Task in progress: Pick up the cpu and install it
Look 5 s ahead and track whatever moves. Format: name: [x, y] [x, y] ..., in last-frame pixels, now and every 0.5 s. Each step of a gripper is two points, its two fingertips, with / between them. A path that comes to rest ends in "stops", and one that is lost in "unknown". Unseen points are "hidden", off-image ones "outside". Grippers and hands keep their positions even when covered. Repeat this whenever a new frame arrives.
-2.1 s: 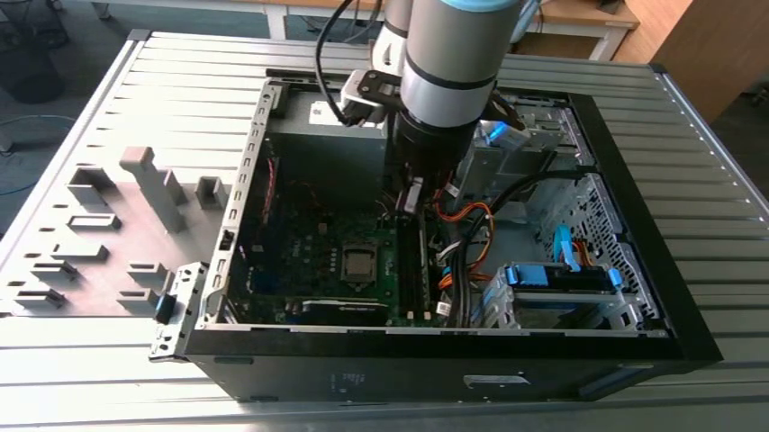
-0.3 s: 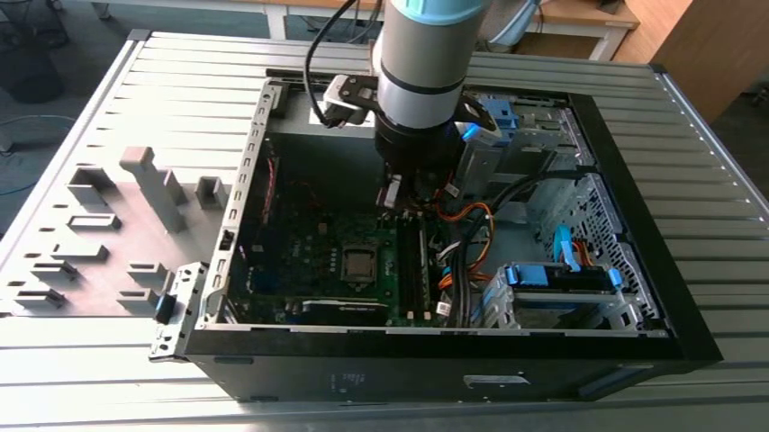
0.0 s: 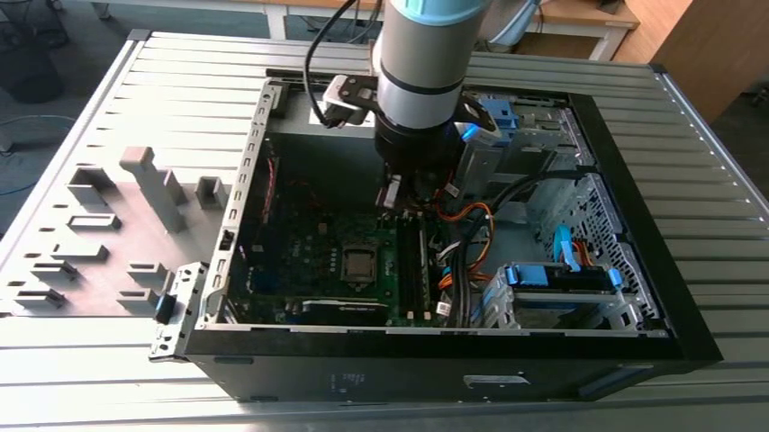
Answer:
gripper: [396, 208]/[396, 208] [392, 208]/[392, 209] [387, 211]/[387, 212] [385, 215]/[384, 215] [382, 219]/[382, 220] [380, 224]/[380, 225] [379, 230]/[379, 231] [379, 232]/[378, 232] [379, 238]/[379, 238] [379, 245]/[379, 246] [379, 252]/[379, 253]

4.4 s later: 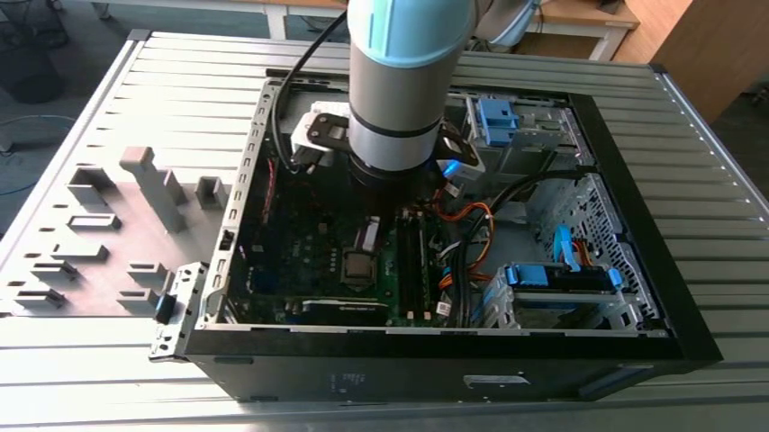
gripper: [379, 244]/[379, 244] [379, 251]/[379, 252] [379, 257]/[379, 257] [379, 261]/[378, 262] stops

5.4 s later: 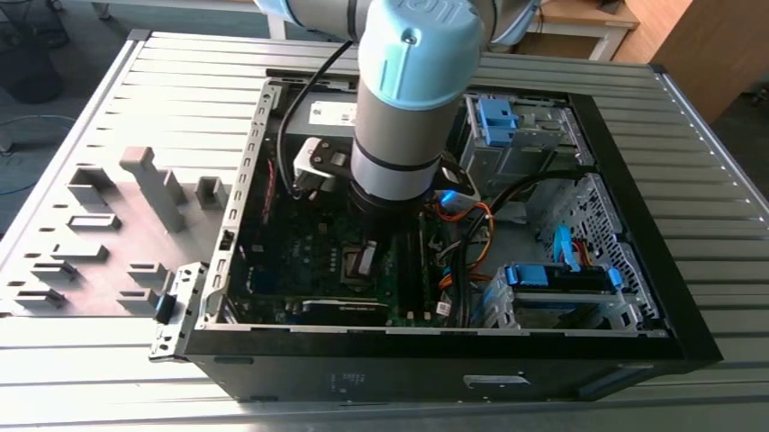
gripper: [373, 264]/[373, 264] [371, 264]/[371, 265] [371, 264]/[371, 264] [372, 258]/[372, 258] [373, 252]/[373, 252] [373, 251]/[373, 252] [373, 252]/[373, 252] [369, 252]/[368, 252] [364, 252]/[364, 252] [364, 250]/[364, 250] [365, 244]/[364, 245]

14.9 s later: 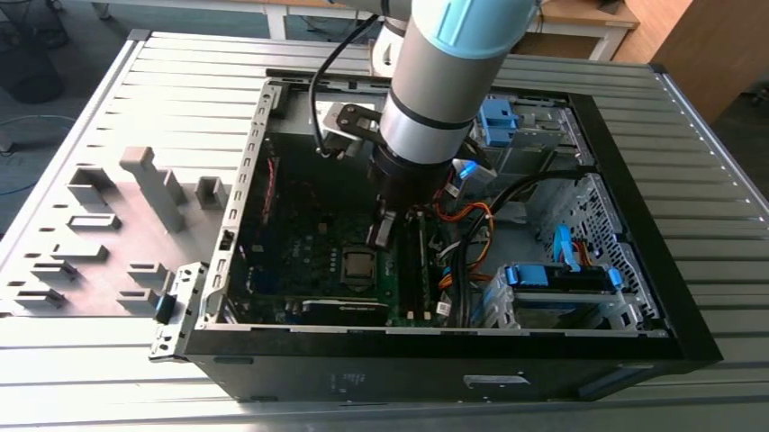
gripper: [378, 244]/[378, 245] [378, 249]/[378, 250] [378, 256]/[378, 256] [378, 261]/[378, 262] [378, 261]/[378, 262] [377, 257]/[377, 257] [377, 252]/[377, 252] [378, 250]/[377, 250] [379, 242]/[379, 242] stops

